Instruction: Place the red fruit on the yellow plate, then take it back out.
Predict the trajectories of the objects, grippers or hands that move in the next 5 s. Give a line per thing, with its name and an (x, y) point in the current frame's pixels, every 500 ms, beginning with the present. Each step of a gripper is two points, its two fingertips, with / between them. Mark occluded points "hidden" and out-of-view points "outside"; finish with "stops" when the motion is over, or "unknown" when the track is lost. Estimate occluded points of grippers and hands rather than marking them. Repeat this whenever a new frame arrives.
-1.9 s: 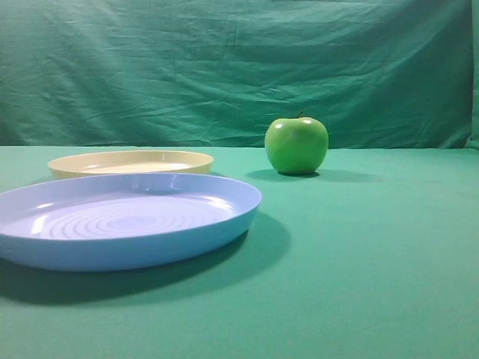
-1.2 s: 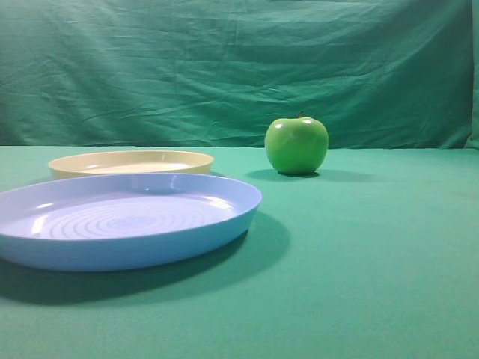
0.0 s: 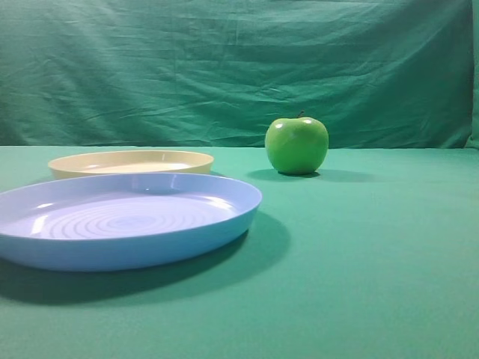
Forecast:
red fruit: hidden hidden hidden hidden hidden hidden (476, 105) (344, 26) (204, 75) (173, 110) (163, 135)
black robot gripper: outside outside outside outside outside outside (467, 113)/(478, 109) (329, 30)/(358, 23) (190, 80)/(222, 70) (173, 75)/(205, 69) (179, 52)/(211, 52)

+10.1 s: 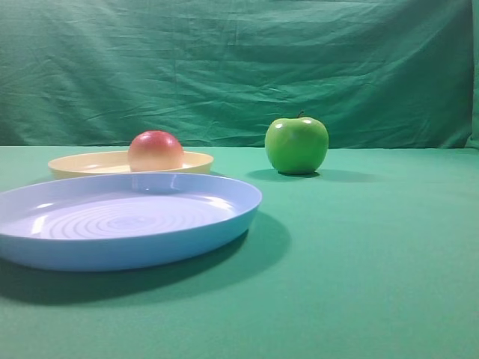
red fruit: (156, 153) (156, 153) (156, 153) (156, 153) (156, 153) (156, 153) (156, 153) (156, 153) (155, 110) hidden hidden
black robot gripper: outside outside outside (365, 5)/(372, 7) (234, 37)/(242, 39) (157, 90)/(181, 92) (115, 128)/(176, 129) (122, 169)/(182, 161) (137, 128)/(179, 115) outside outside

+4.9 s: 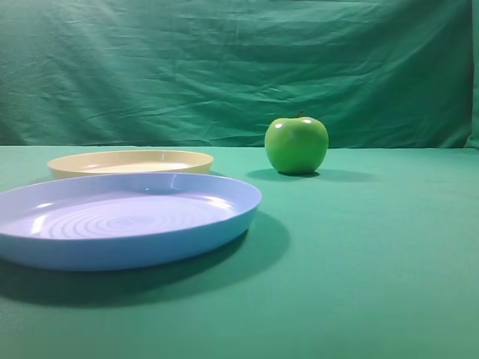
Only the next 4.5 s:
red fruit: hidden (445, 82) (461, 160) (470, 189) stops
black robot gripper: outside (430, 105)/(470, 91) (450, 190)/(478, 177) (415, 182)/(478, 175) outside outside outside outside outside outside

